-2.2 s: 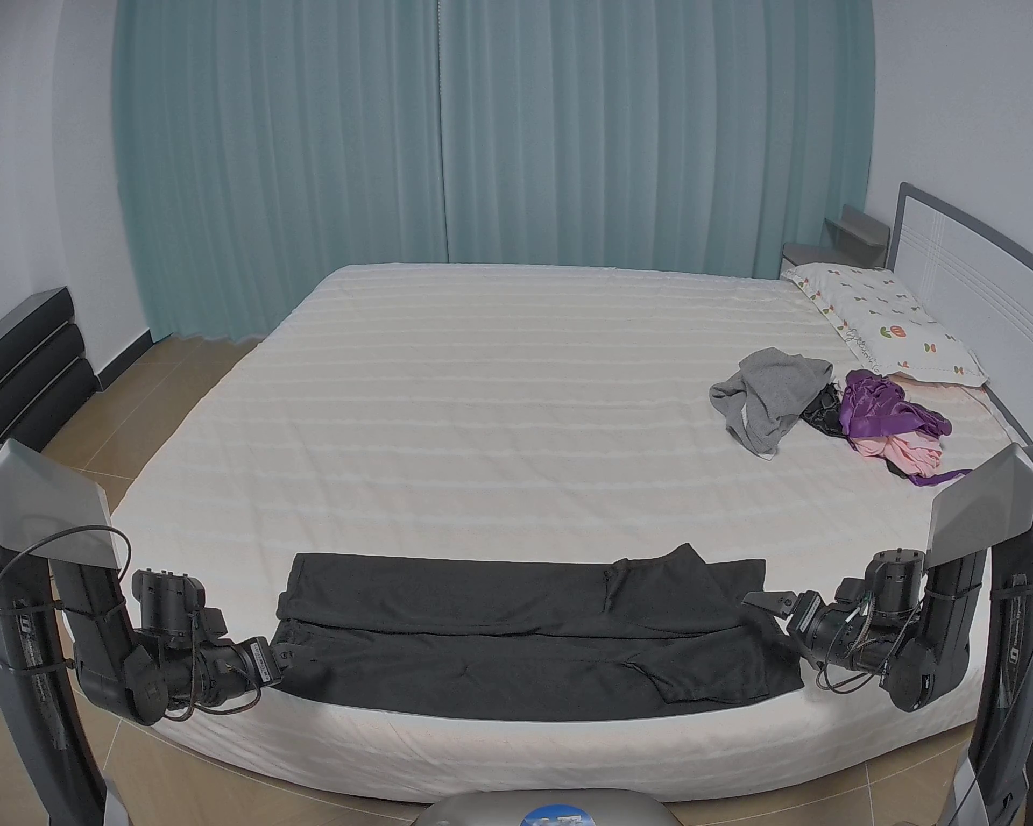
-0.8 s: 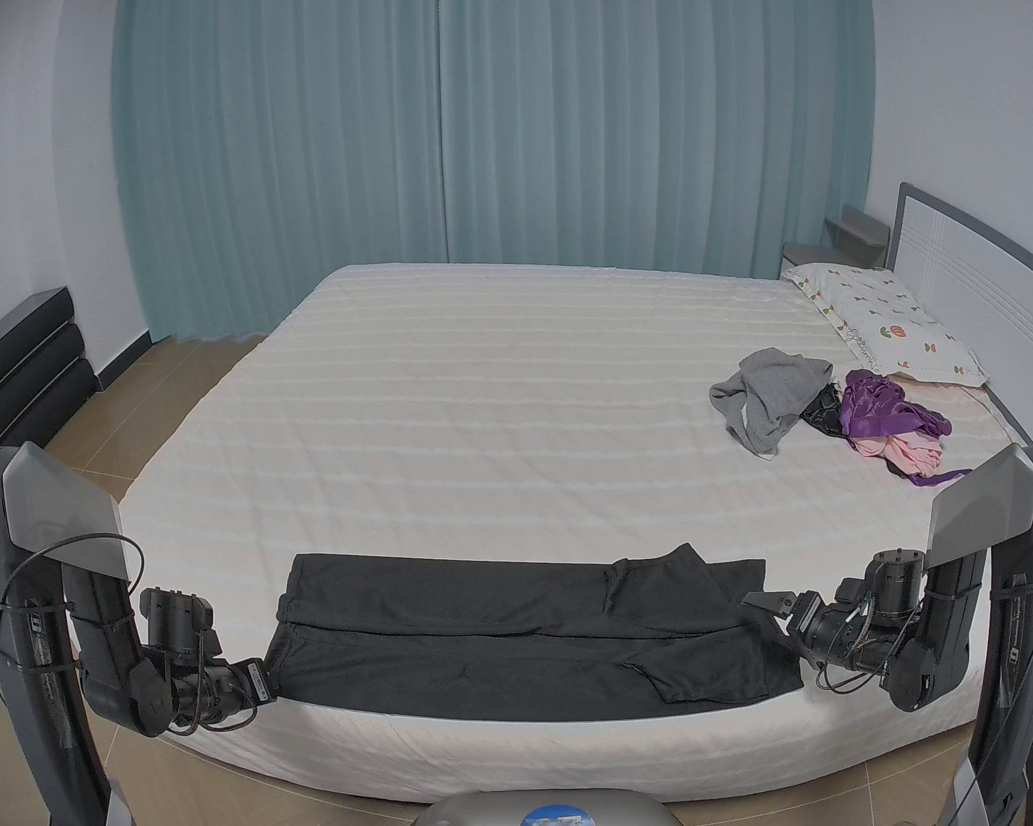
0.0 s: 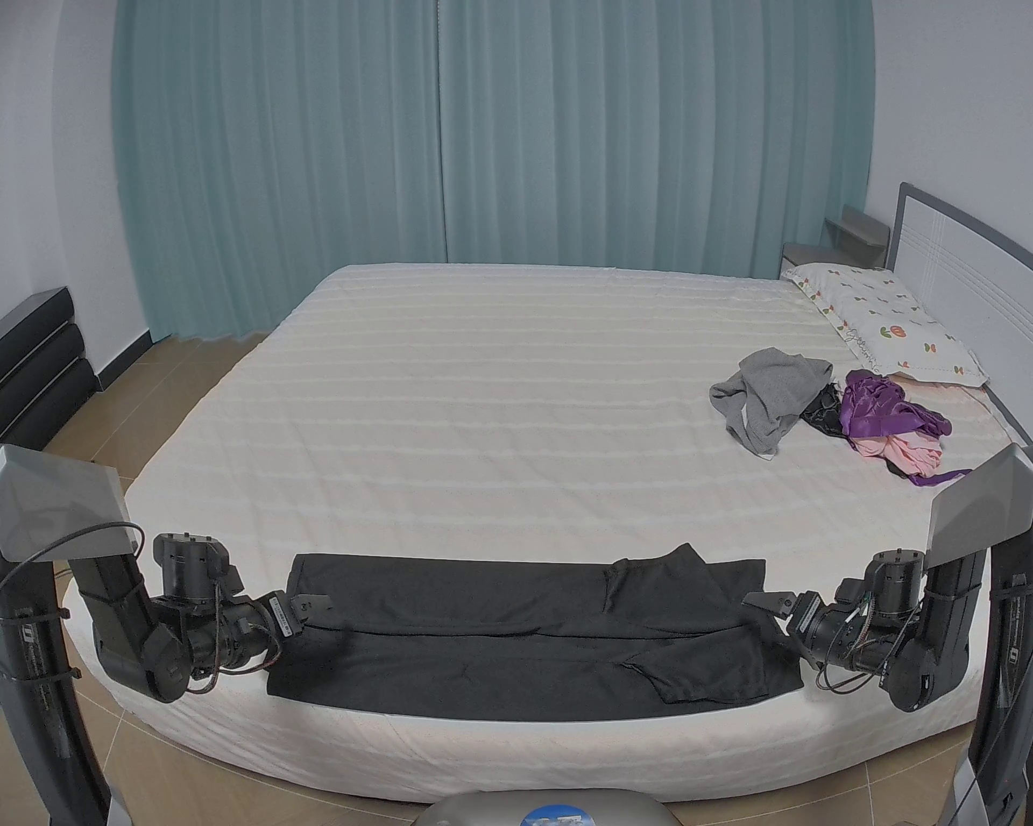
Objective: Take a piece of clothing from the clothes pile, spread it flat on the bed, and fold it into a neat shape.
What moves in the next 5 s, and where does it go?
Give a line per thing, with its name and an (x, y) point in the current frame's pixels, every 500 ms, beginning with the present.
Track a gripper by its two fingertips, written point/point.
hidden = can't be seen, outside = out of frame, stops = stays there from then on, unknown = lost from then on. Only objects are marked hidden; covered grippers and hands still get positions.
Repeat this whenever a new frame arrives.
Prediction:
robot's left gripper: (272, 626)/(326, 603) (285, 633)/(341, 615) (286, 635)/(332, 619) (293, 629)/(296, 627) (292, 625)/(295, 624) (293, 627)/(297, 626) (293, 627)/(297, 626) (294, 628)/(298, 627) (293, 626)/(296, 624) (293, 623)/(297, 621) (267, 636)/(317, 610)
robot's right gripper: (747, 600)/(776, 638) (747, 600)/(776, 638) (746, 600)/(776, 638) (746, 601)/(776, 639) (749, 590)/(779, 626) (729, 606)/(767, 627) (740, 631)/(743, 632) (760, 614)/(762, 615) (755, 617)/(757, 618) (753, 616)/(755, 617) (739, 602)/(774, 624)

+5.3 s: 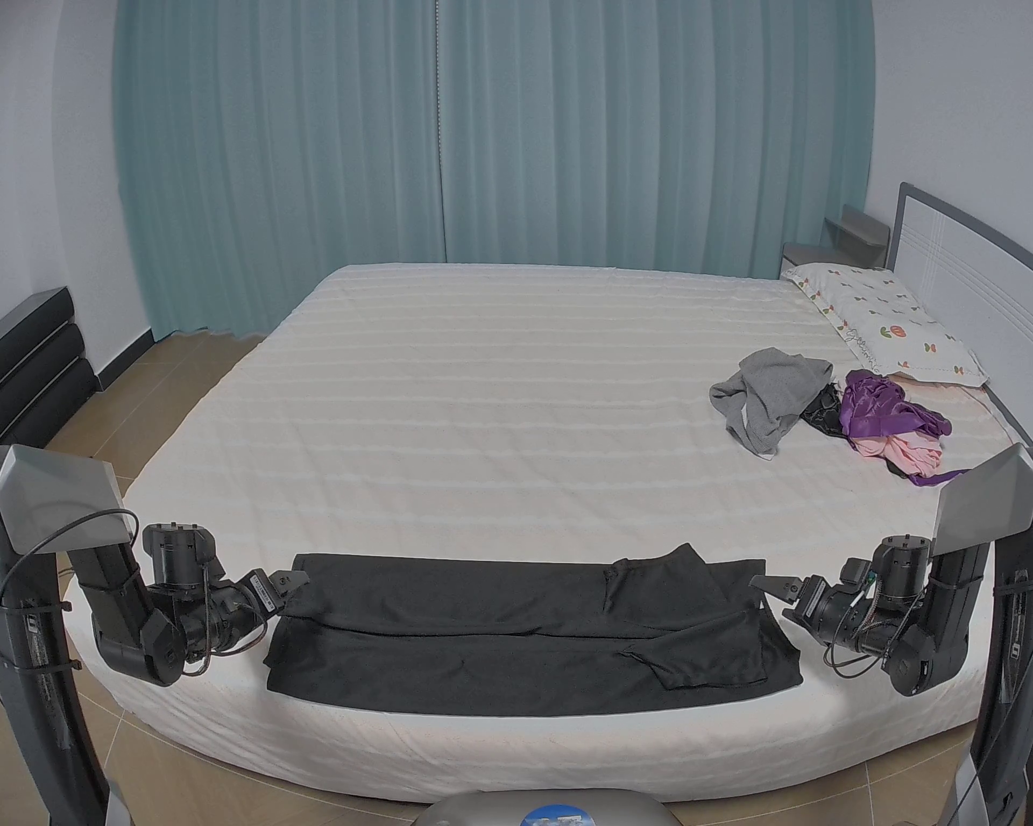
black shirt: (536, 632) (535, 652) (534, 664) (534, 665) (534, 665) (534, 665) (534, 665) (526, 658) (516, 650) (506, 642) (476, 644)
robot's left gripper: (258, 614)/(305, 580) (260, 606)/(304, 569) (270, 623)/(321, 599) (279, 643)/(334, 628) (284, 648)/(332, 636) (304, 645)/(309, 644) (302, 641)/(307, 640) (303, 636)/(307, 635) (306, 620)/(310, 619) (306, 610)/(311, 608) (324, 592)/(329, 590)

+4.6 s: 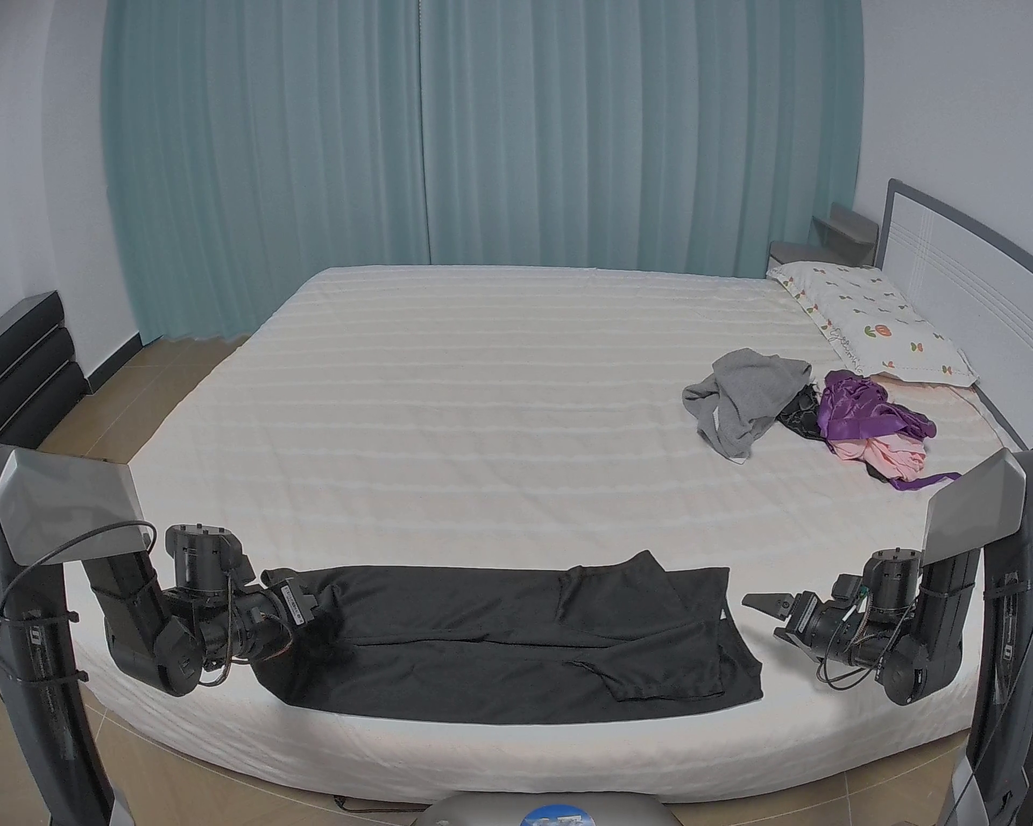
black shirt: (504, 640) (469, 645) (434, 649) (413, 651) (402, 651) (395, 652) (395, 652) (424, 653) (491, 655) (566, 655) (583, 663)
robot's left gripper: (308, 604)/(313, 602) (331, 586)/(337, 584) (388, 578)/(394, 577) (428, 578)/(434, 577) (417, 584)/(459, 577) (392, 585)/(464, 556) (359, 589)/(410, 538) (328, 609)/(370, 555) (327, 615)/(368, 561) (332, 627)/(374, 575) (334, 631)/(376, 579)
robot's right gripper: (747, 600)/(778, 631) (746, 601)/(777, 632) (745, 605)/(776, 635) (744, 607)/(776, 637) (744, 607)/(776, 637) (744, 607)/(776, 637) (744, 608)/(776, 637) (737, 609)/(770, 638) (694, 619)/(739, 641) (645, 657)/(707, 667) (651, 675)/(721, 668)

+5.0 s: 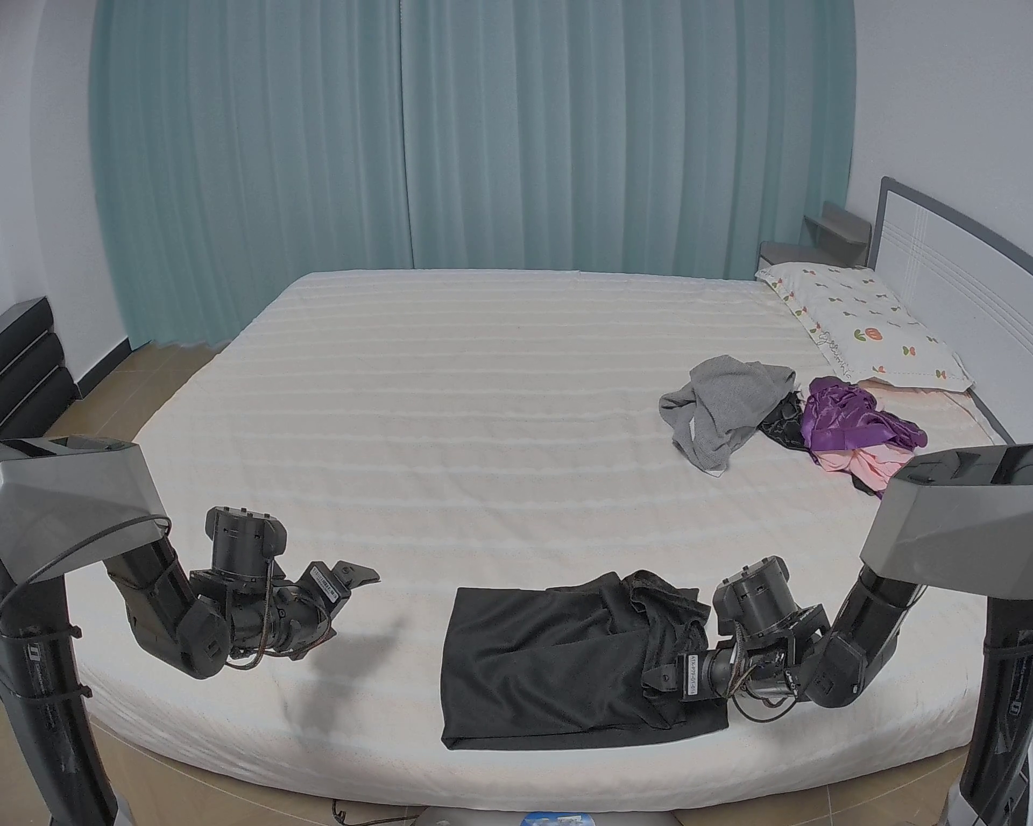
robot's right gripper: (651, 675)/(721, 668) (721, 696)/(788, 685) (697, 653)/(760, 653) (696, 688)/(715, 685) (720, 691)/(741, 689) (669, 620)/(728, 634) (594, 593)/(654, 616) (644, 560)/(698, 588) (667, 550)/(719, 576) (624, 554)/(677, 577) (651, 583)/(707, 603)

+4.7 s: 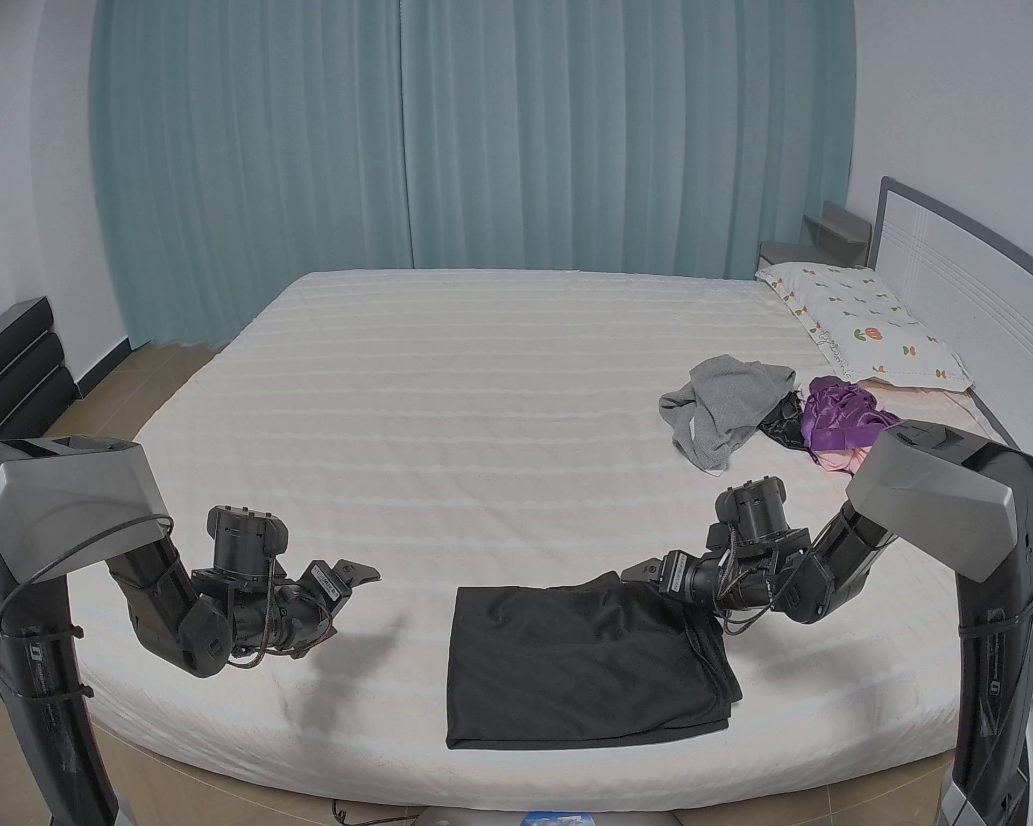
robot's right gripper: (627, 576)/(681, 598) (657, 575)/(712, 596) (648, 574)/(688, 588) (694, 582)/(697, 583) (715, 578)/(718, 579) (690, 589)/(742, 606) (698, 646)/(748, 656) (702, 693)/(737, 697) (730, 707)/(733, 707) (727, 712)/(744, 712) (698, 613)/(741, 632)

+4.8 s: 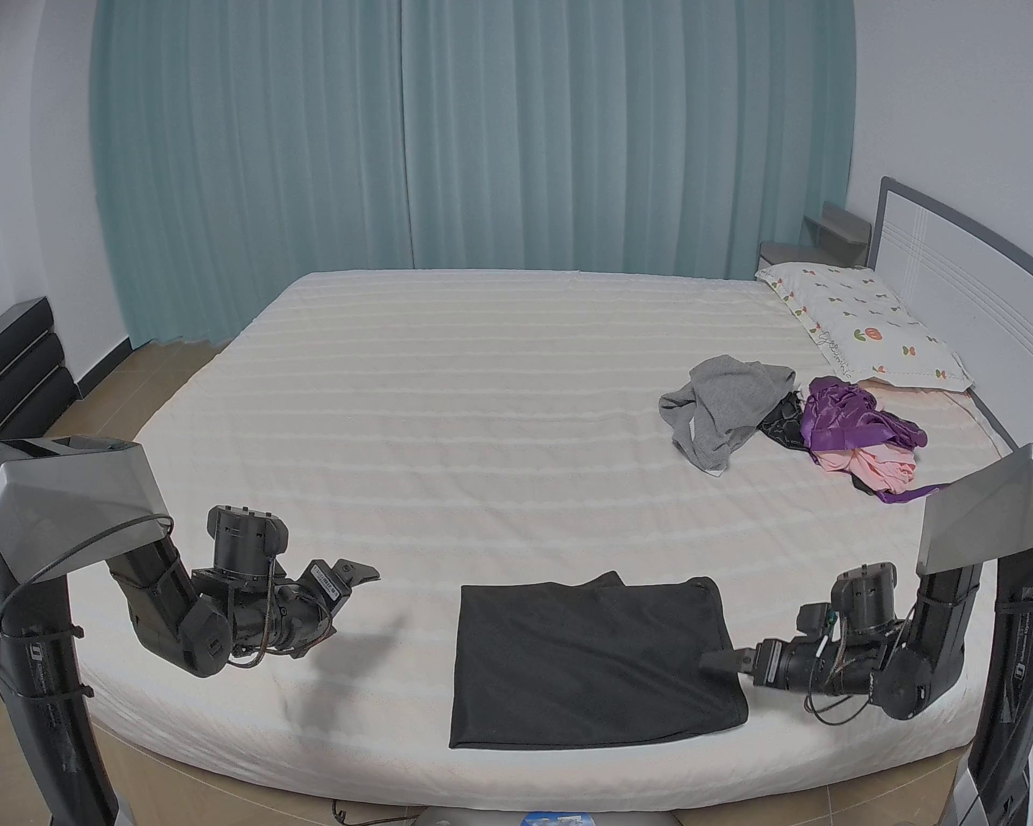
black shirt: (596, 663) (596, 663) (596, 663) (596, 663) (596, 662) (595, 661) (593, 658) (591, 659) (591, 660) (591, 659) (589, 642)
robot's left gripper: (334, 629)/(376, 577) (336, 628)/(378, 576) (342, 626)/(385, 575) (386, 595)/(440, 555) (436, 596)/(495, 563) (465, 588)/(469, 587) (458, 581)/(461, 578) (454, 584)/(457, 582) (429, 601)/(481, 567) (410, 609)/(465, 570) (408, 610)/(462, 570)
robot's right gripper: (705, 662)/(752, 674) (691, 563)/(730, 589) (709, 579)/(711, 580) (718, 575)/(720, 577) (717, 577)/(719, 578) (717, 575)/(719, 577) (716, 570)/(718, 572) (710, 570)/(712, 572) (693, 561)/(725, 585) (704, 547)/(734, 584) (704, 552)/(734, 589)

